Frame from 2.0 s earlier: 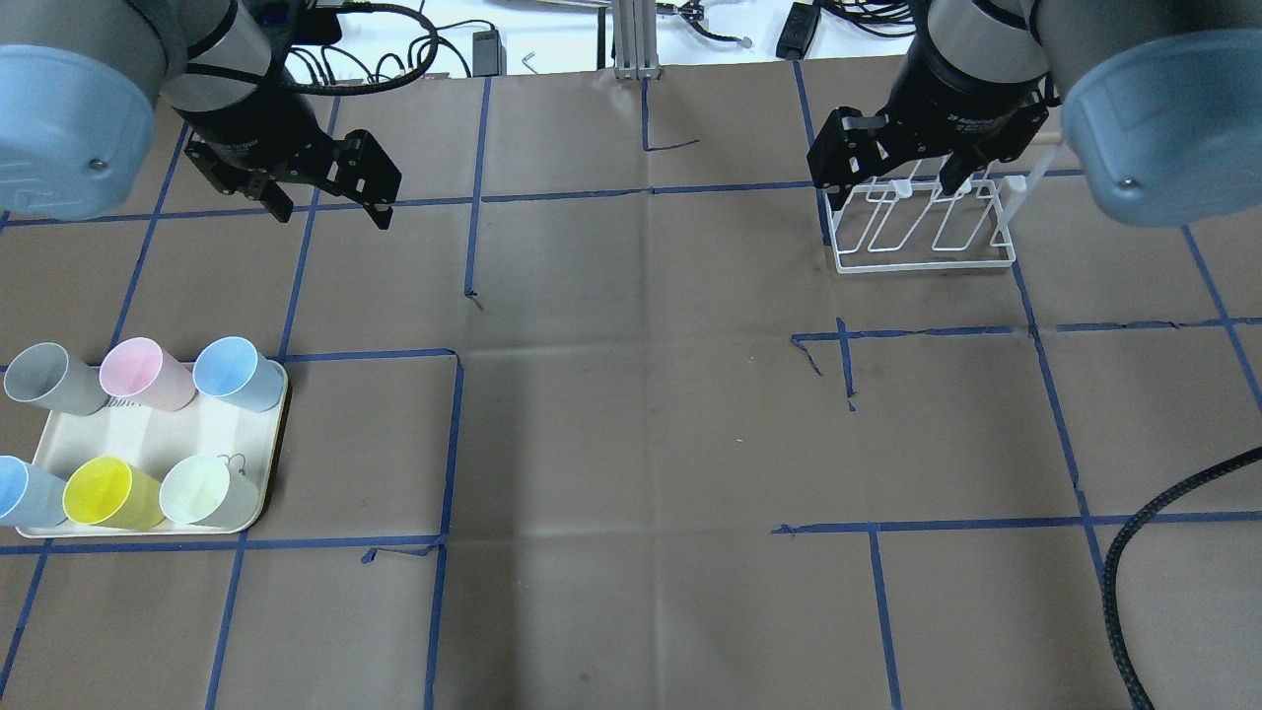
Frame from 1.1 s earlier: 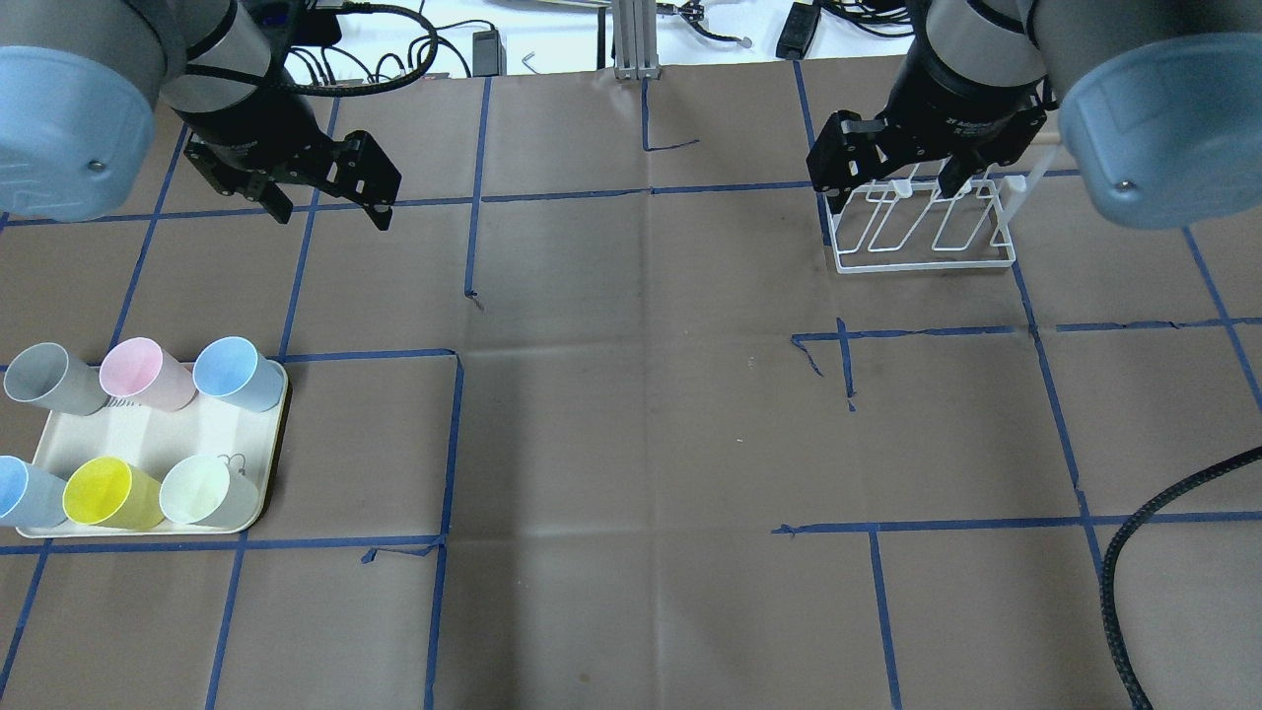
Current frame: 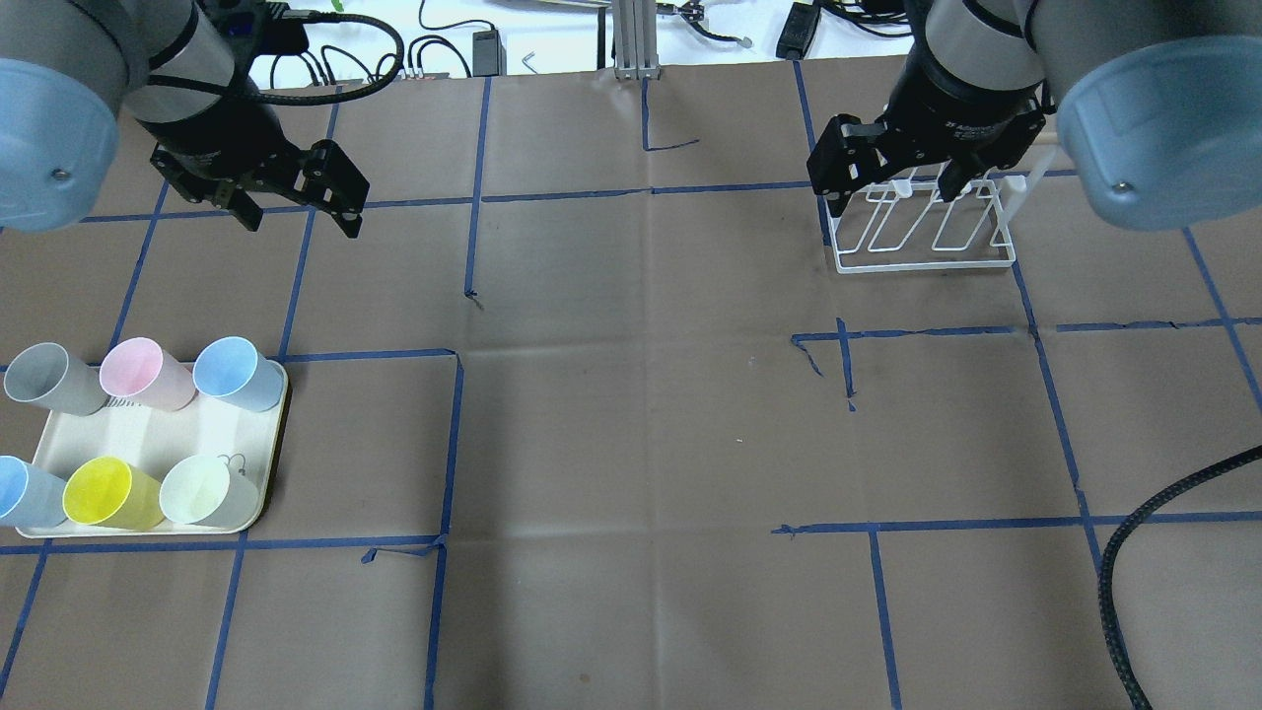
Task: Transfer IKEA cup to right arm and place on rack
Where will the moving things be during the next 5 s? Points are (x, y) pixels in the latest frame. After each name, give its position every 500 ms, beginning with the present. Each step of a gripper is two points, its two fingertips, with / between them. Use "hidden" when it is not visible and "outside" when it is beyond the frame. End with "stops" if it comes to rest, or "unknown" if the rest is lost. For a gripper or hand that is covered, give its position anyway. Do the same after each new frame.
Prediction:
light blue cup: (239, 375) (239, 375) (239, 375) (239, 375) (236, 373) (228, 369) (219, 364) (204, 345) (163, 274) (186, 197) (270, 119)
robot's left gripper: (260, 225)/(350, 231) (150, 268)/(238, 269) (127, 317)/(210, 316) (183, 354)/(257, 354) (215, 368)/(284, 368) (235, 375)/(283, 375) (252, 372)/(256, 372) (228, 345)/(230, 345) (174, 262)/(176, 262) (202, 186)/(203, 186) (280, 101)/(281, 101)
robot's right gripper: (835, 208)/(937, 195) (835, 206)/(937, 193) (833, 205)/(935, 193) (815, 203)/(913, 195) (766, 182)/(858, 195) (728, 189)/(807, 229) (716, 198)/(780, 254) (709, 188)/(771, 248) (707, 188)/(769, 247) (707, 188)/(769, 248) (703, 179)/(758, 245)

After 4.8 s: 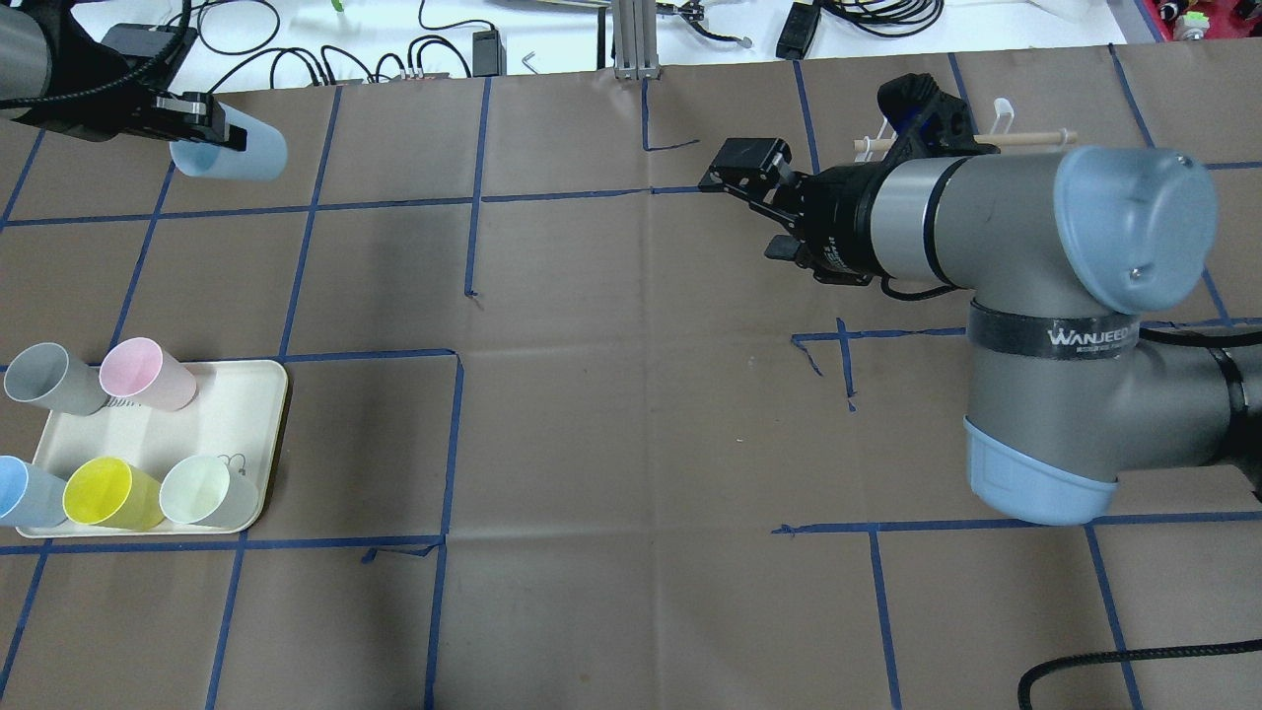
light blue cup: (229, 148) (332, 76) (429, 94) (525, 126) (570, 148) (583, 165) (597, 182) stops
robot's left gripper: (244, 138)/(246, 138) (340, 76)/(341, 77) (466, 112)/(467, 113) (537, 150)/(538, 151) (593, 198)/(594, 199) (601, 212)/(602, 213) stops
robot's right gripper: (707, 182)/(766, 245) (699, 185)/(745, 256) (693, 194)/(718, 277) (675, 190)/(695, 274) (676, 152)/(695, 233) (675, 132)/(693, 212) (662, 145)/(676, 225) (627, 142)/(644, 222) (606, 134)/(625, 212) (595, 142)/(612, 209) (592, 150)/(607, 205)

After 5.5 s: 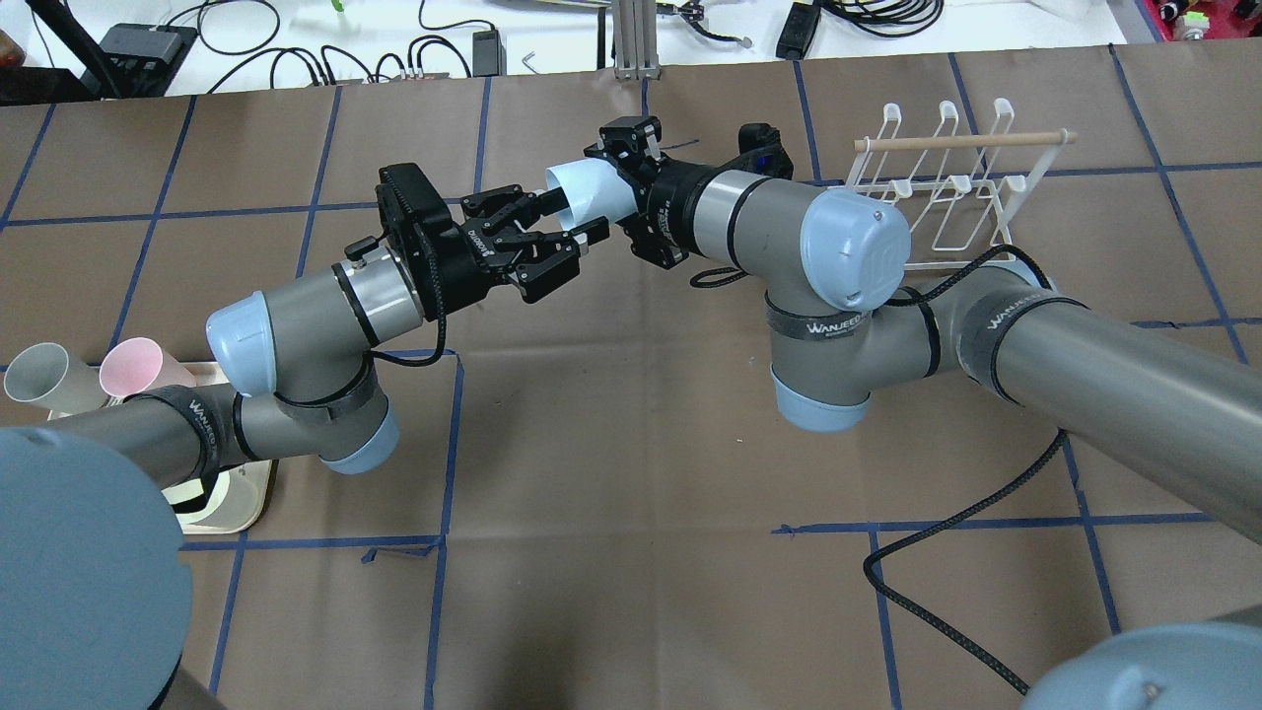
light blue cup: (596, 189) (604, 177) (641, 149) (739, 102) (827, 74) (897, 56) (899, 80) (894, 100) (887, 120) (881, 136) (881, 136)
robot's left gripper: (580, 193)/(607, 221) (520, 182)/(567, 223) (450, 175)/(502, 201) (382, 134)/(445, 136) (358, 113)/(431, 103) (311, 161)/(395, 144) (269, 241)/(363, 227) (169, 339)/(264, 327) (103, 404)/(190, 392) (118, 452)/(202, 446) (166, 489)/(244, 486)
robot's right gripper: (592, 151)/(607, 206) (601, 135)/(615, 191) (662, 86)/(683, 137) (777, 40)/(819, 64) (864, 8)/(921, 2) (872, 20)/(926, 10) (872, 58)/(924, 49) (866, 87)/(918, 80) (860, 72)/(934, 60) (866, 54)/(943, 43) (815, 63)/(893, 62)

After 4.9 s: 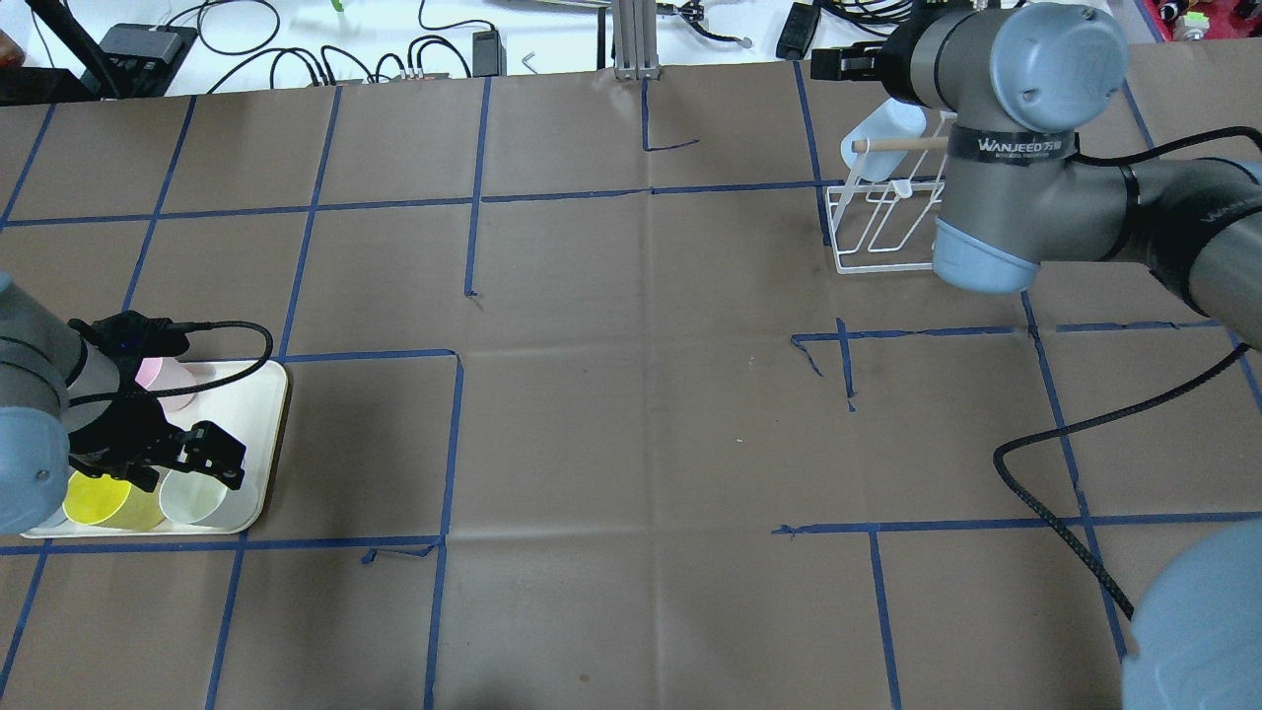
whitish pale green cup: (209, 493) (209, 493) (209, 492) (189, 468) (163, 402) (156, 274) (199, 186) (275, 131) (351, 82) (418, 97) (452, 114)
robot's left gripper: (160, 485)/(239, 482) (195, 503)/(268, 501) (198, 507)/(255, 507) (219, 506)/(224, 506) (191, 409)/(193, 409) (155, 265)/(157, 265) (211, 159)/(213, 159) (290, 95)/(292, 95) (363, 104)/(364, 105) (427, 126)/(428, 127) (469, 147)/(470, 148)
robot's right gripper: (823, 60)/(900, 58) (757, 81)/(835, 92) (711, 83)/(781, 123) (693, 88)/(758, 138) (692, 87)/(756, 138) (678, 103)/(735, 160) (680, 135)/(732, 195) (686, 154)/(736, 215) (686, 159)/(734, 220) (686, 159)/(728, 226) (678, 144)/(714, 212)

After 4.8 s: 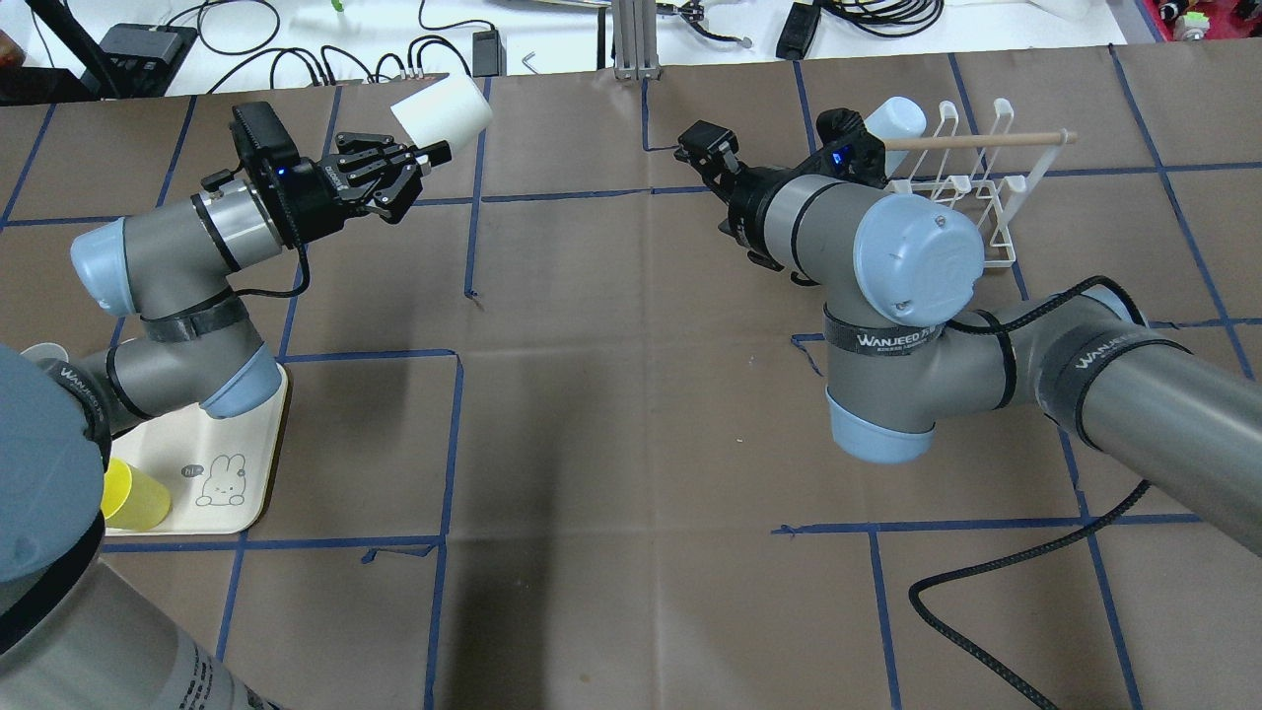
whitish pale green cup: (442, 112) (472, 122) (527, 160) (536, 162) stops
robot's left gripper: (450, 144)/(451, 146) (495, 160)/(496, 161) (534, 193)/(535, 194) (550, 196)/(551, 197) (550, 197)/(551, 198) (550, 197)/(551, 199) (550, 197)/(551, 198) (550, 197)/(551, 198) (550, 198)/(552, 199) (540, 173)/(555, 187) (513, 154)/(557, 195)
robot's right gripper: (684, 152)/(723, 219) (662, 125)/(695, 194) (613, 117)/(648, 186) (578, 113)/(616, 182) (575, 116)/(610, 187) (561, 128)/(594, 200) (544, 132)/(577, 204) (534, 128)/(566, 197) (533, 138)/(558, 190) stops

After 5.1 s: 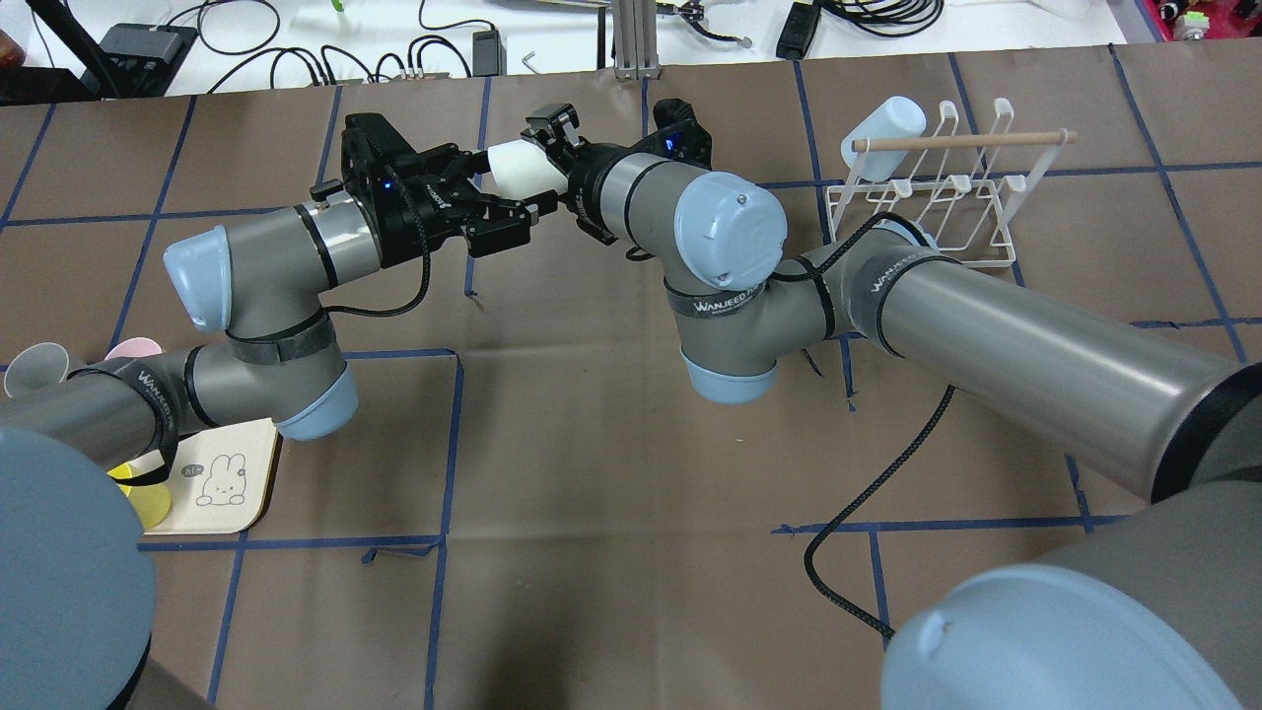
whitish pale green cup: (536, 166) (538, 167) (577, 147) (648, 107) (745, 68) (867, 41) (1005, 16) (1019, 35) (1023, 81) (1007, 110) (994, 134)
robot's left gripper: (509, 154)/(554, 195) (463, 171)/(509, 207) (429, 163)/(475, 196) (403, 99)/(454, 123) (368, 61)/(438, 69) (313, 126)/(397, 120) (284, 194)/(375, 187) (293, 209)/(384, 203) stops
robot's right gripper: (533, 136)/(557, 188) (538, 132)/(562, 185) (576, 110)/(599, 163) (645, 67)/(671, 118) (740, 23)/(782, 59) outside outside (1007, 33)/(1063, 17) (993, 72)/(1046, 57) (985, 82)/(1057, 64) (988, 89)/(1059, 74)

